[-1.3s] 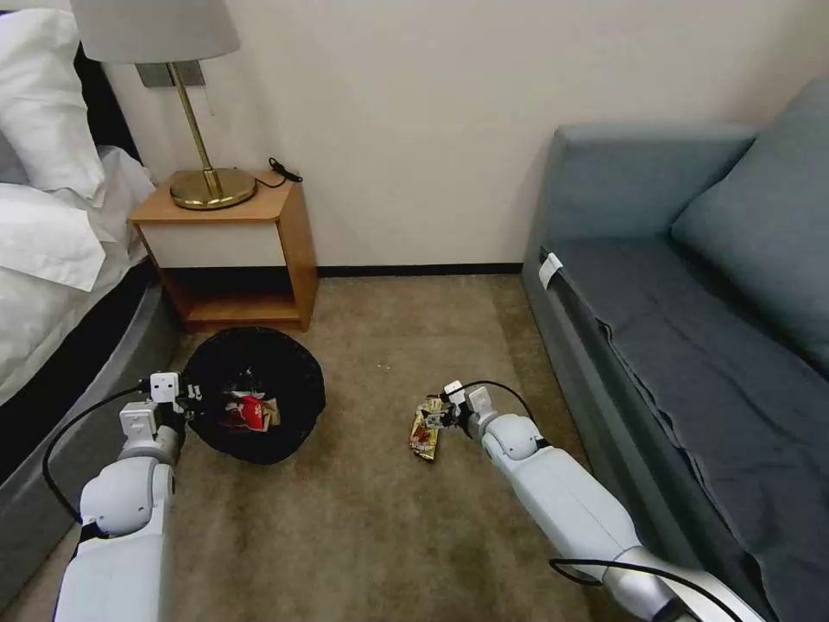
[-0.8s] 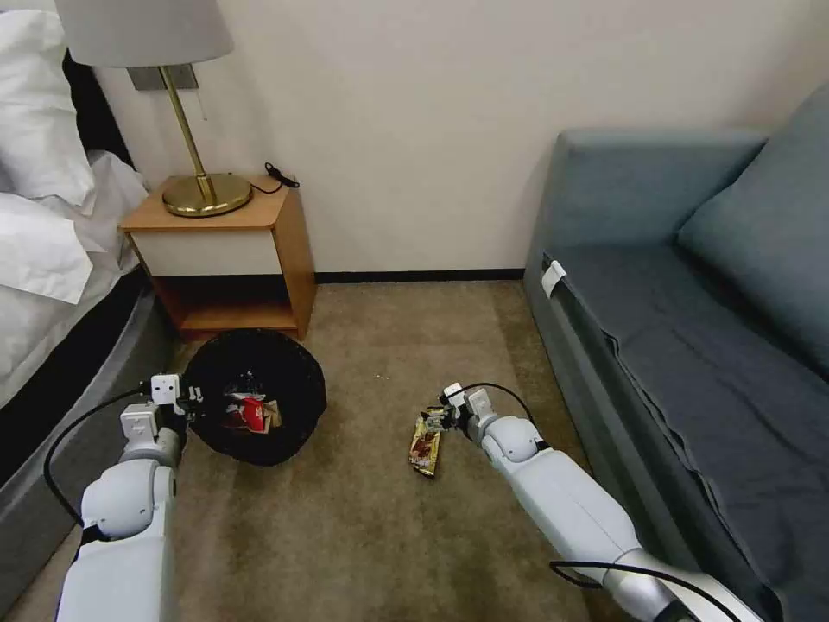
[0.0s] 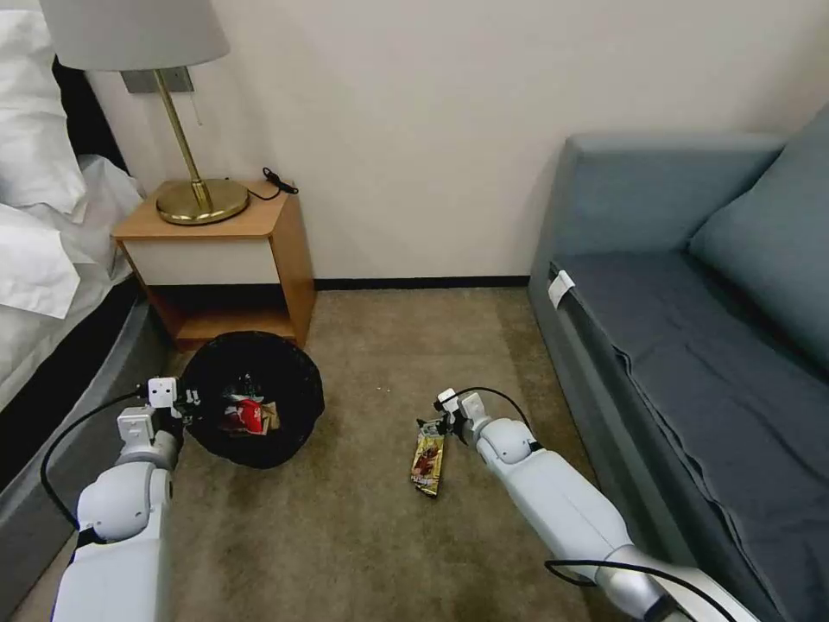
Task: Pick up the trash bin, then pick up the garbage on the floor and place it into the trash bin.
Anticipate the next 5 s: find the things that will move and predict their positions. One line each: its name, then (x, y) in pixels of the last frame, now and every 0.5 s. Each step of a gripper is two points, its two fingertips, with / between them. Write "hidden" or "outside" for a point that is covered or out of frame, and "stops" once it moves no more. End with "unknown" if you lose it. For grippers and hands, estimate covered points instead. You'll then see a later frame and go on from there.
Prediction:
yellow snack wrapper: (427, 459) (427, 459) (427, 459) (427, 458) (424, 455) (418, 443) (392, 419) (347, 380) (272, 376) (247, 386) (242, 407)
robot's right gripper: (453, 402)/(420, 421) (448, 418)/(417, 441) (452, 438)/(422, 463) (448, 454)/(419, 480) (439, 458)/(419, 477) (425, 459)/(422, 462) (410, 438)/(410, 439) (367, 390)/(366, 390) (271, 389)/(270, 389) (264, 393)/(254, 401) (311, 350)/(279, 370)

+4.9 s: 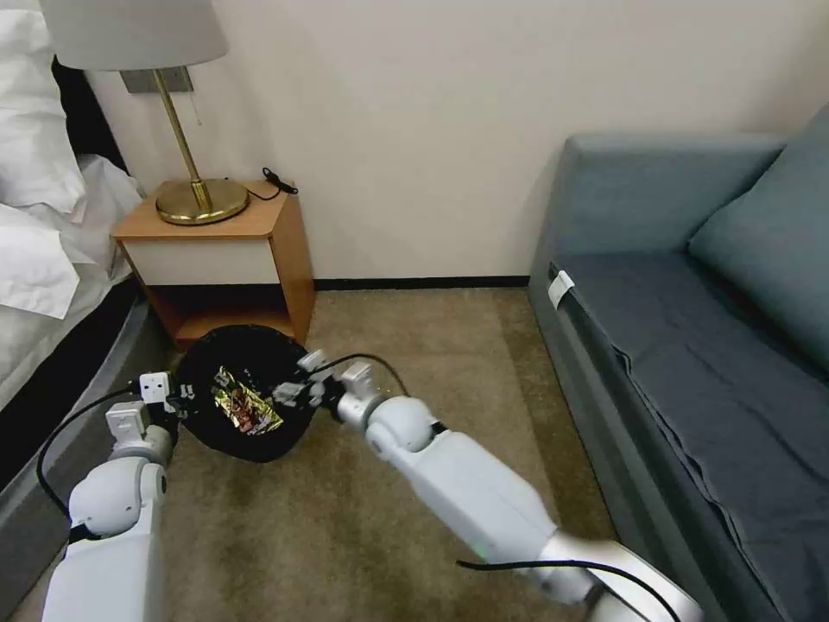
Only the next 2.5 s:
trash bin with black liner: (246, 393) (225, 399) (223, 420) (226, 429) stops
yellow snack wrapper: (245, 403) (231, 425) (233, 444) hidden hidden hidden
robot's left gripper: (188, 376)/(189, 376) (164, 418)/(165, 417) (160, 440)/(160, 439) (159, 450)/(174, 436) (77, 447)/(132, 419) (119, 338)/(186, 334)
robot's right gripper: (294, 361)/(265, 381) (387, 328)/(349, 351) (393, 344)/(356, 368) (393, 356)/(356, 380) (402, 367)/(364, 383) (433, 357)/(394, 364)

